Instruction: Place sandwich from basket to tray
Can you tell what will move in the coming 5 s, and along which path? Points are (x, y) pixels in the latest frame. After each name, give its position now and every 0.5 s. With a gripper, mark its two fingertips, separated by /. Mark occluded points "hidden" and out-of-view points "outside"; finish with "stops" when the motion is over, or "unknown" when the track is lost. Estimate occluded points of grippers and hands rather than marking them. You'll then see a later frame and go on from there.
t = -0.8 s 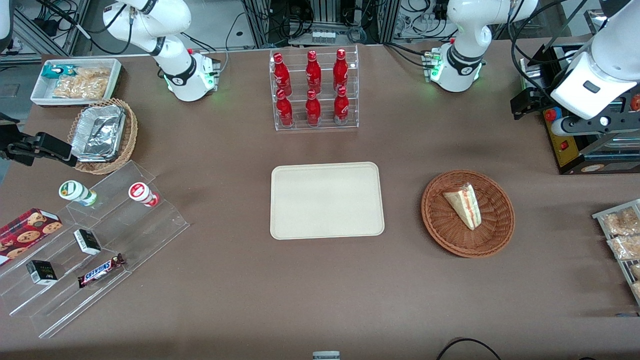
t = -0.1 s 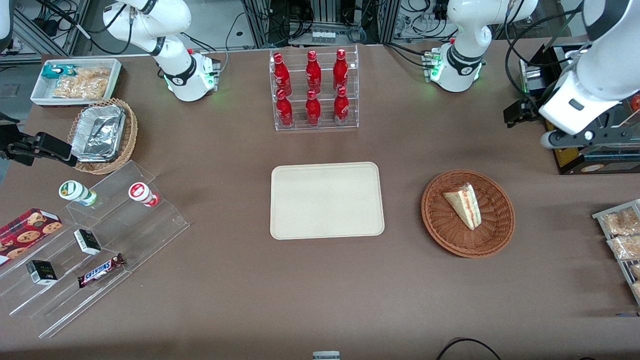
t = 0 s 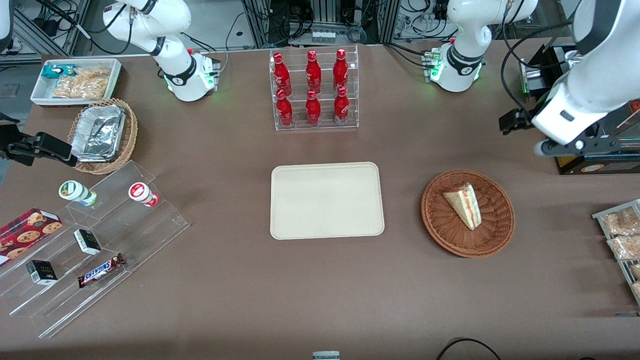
wrapped triangular sandwich: (464, 206) (464, 206) (464, 206) (464, 206) (464, 206) (464, 206) (460, 209) (453, 214) (436, 216) (391, 206) (358, 205)
gripper: (506, 131)/(547, 128) (486, 161)/(519, 155) (470, 189)/(498, 178) (455, 201)/(479, 186) (449, 199)/(472, 185) (454, 203)/(475, 188) (456, 200)/(470, 191) (462, 202)/(467, 199) (433, 204)/(439, 202) (389, 188)/(393, 188) (354, 184)/(359, 184)

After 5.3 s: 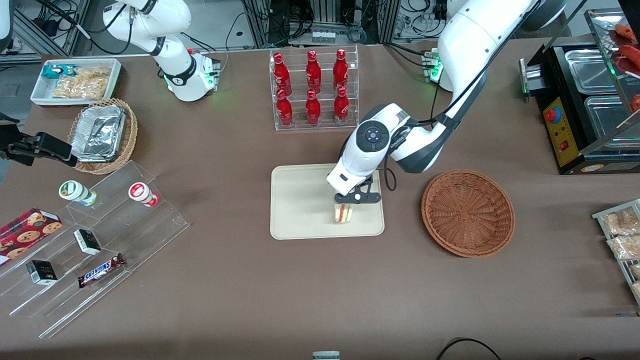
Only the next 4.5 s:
wrapped triangular sandwich: (343, 208) (338, 207) (333, 205) stops
gripper: (343, 188)/(348, 188) (330, 193)/(334, 193) (322, 195)/(340, 194) (323, 212)/(350, 209) (349, 218)/(379, 210) (415, 199)/(450, 189) (490, 163)/(531, 156) (517, 141)/(561, 138) (511, 137)/(554, 135) (506, 134)/(549, 133)

